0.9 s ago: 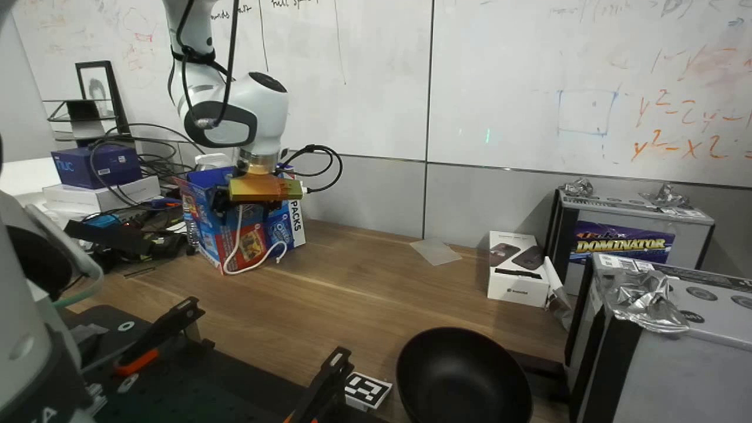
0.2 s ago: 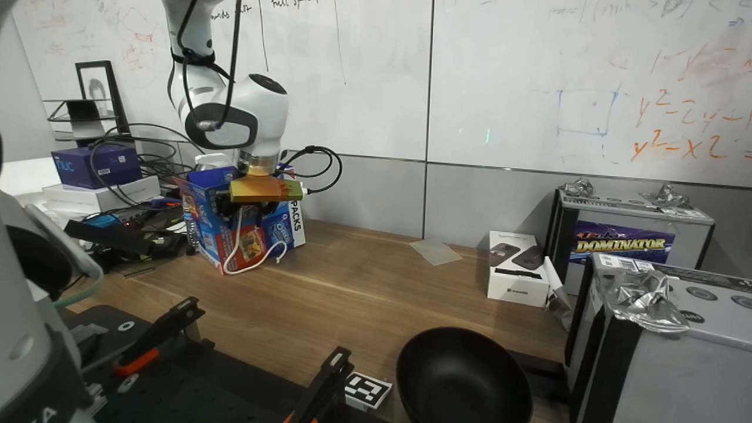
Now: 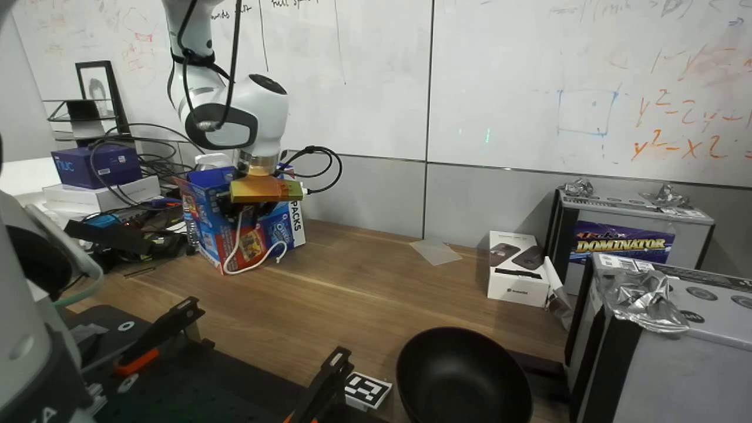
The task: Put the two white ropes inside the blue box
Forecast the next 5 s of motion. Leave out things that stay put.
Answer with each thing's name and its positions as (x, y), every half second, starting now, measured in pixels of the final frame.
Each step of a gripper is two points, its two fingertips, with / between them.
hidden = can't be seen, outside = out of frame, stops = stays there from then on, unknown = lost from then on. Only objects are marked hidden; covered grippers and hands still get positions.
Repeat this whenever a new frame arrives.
white rope: (248, 237) (252, 241) (259, 217) (261, 169) (250, 112) (233, 102) (246, 121) (252, 135) hidden hidden hidden
gripper: (253, 226)/(235, 227) (248, 227)/(246, 228) (247, 188)/(245, 189) (258, 105)/(256, 105) (236, 19)/(235, 19) (229, 23)/(228, 24) (245, 48)/(243, 49) (245, 60)/(244, 61) (249, 65)/(238, 71) (259, 67)/(226, 79) (284, 39)/(237, 51)

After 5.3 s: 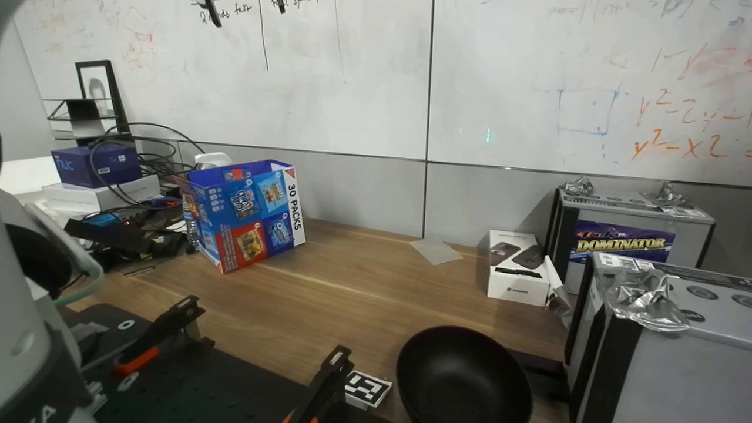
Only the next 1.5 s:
gripper: (283, 11)/(225, 25) outside outside outside

